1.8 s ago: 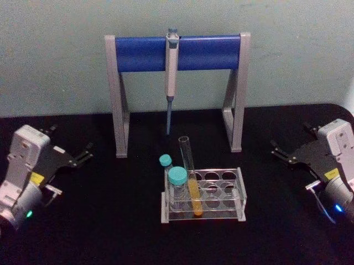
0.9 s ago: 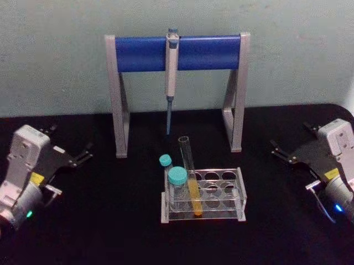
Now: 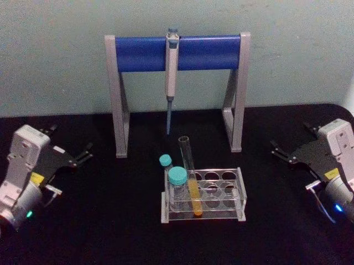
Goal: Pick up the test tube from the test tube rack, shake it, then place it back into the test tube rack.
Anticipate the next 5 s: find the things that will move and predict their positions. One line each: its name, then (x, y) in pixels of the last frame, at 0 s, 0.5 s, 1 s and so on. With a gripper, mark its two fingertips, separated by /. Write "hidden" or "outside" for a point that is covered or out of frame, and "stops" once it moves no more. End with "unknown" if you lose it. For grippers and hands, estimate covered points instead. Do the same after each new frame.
robot's right gripper: (275, 142)/(306, 124) (275, 142)/(306, 124) (275, 143)/(307, 125) (258, 151)/(288, 133) (221, 165)/(245, 144) (197, 173)/(216, 149) (186, 169)/(204, 145) (179, 168)/(196, 144) stops

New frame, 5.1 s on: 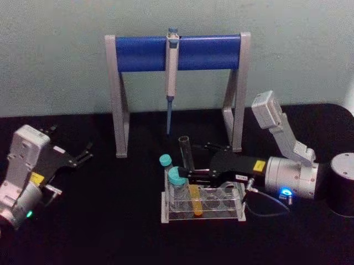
glass test tube with orange liquid: (191, 176) (191, 176) (194, 174) (194, 172) (201, 160) (211, 141) (222, 123) (226, 121) (226, 129) (223, 133) (210, 118)
robot's right gripper: (180, 169)/(194, 146) (184, 162)/(191, 152) (186, 160)/(190, 154) (187, 158)/(191, 152) (193, 156)/(197, 149) (200, 137)/(205, 131) (220, 107)/(226, 102) (221, 100)/(227, 95) (225, 101)/(232, 96) (219, 124)/(225, 119) (208, 101)/(214, 97)

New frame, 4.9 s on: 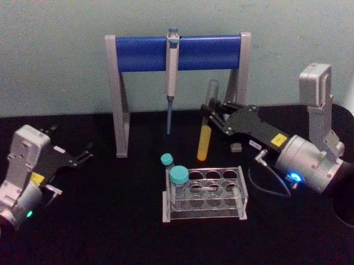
glass test tube with orange liquid: (208, 120) (218, 112) (223, 129) (211, 120) (216, 115) (227, 117) (215, 127) (209, 117) (216, 113) (213, 122) (208, 138)
robot's right gripper: (205, 106)/(212, 101) (216, 98)/(223, 93) (220, 113)/(227, 108) (199, 112)/(205, 106) (215, 97)/(221, 93) (227, 101)/(233, 96) (207, 120)/(213, 115) (206, 98)/(213, 93) (215, 97)/(222, 92) (210, 111)/(216, 105) (204, 134)/(210, 128)

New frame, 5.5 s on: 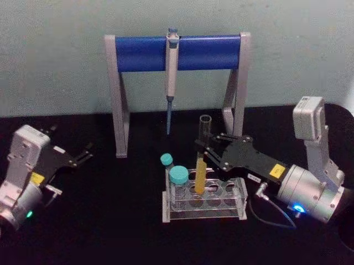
glass test tube with orange liquid: (202, 154) (199, 157) (197, 164) (195, 170) (194, 174) (196, 174) stops
robot's right gripper: (199, 140)/(205, 134) (196, 143)/(201, 137) (192, 151)/(198, 145) (190, 157)/(196, 151) (190, 162)/(195, 156) (190, 161)/(196, 156) (185, 165)/(199, 152) (181, 171)/(204, 147) (184, 162)/(208, 139) (230, 122)/(260, 101) (266, 151)/(300, 139)

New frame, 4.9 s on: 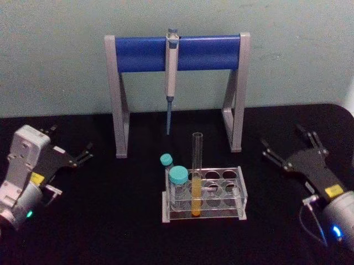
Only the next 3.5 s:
robot's right gripper: (265, 144)/(300, 131) (258, 177)/(290, 166) (254, 182)/(286, 170) stops

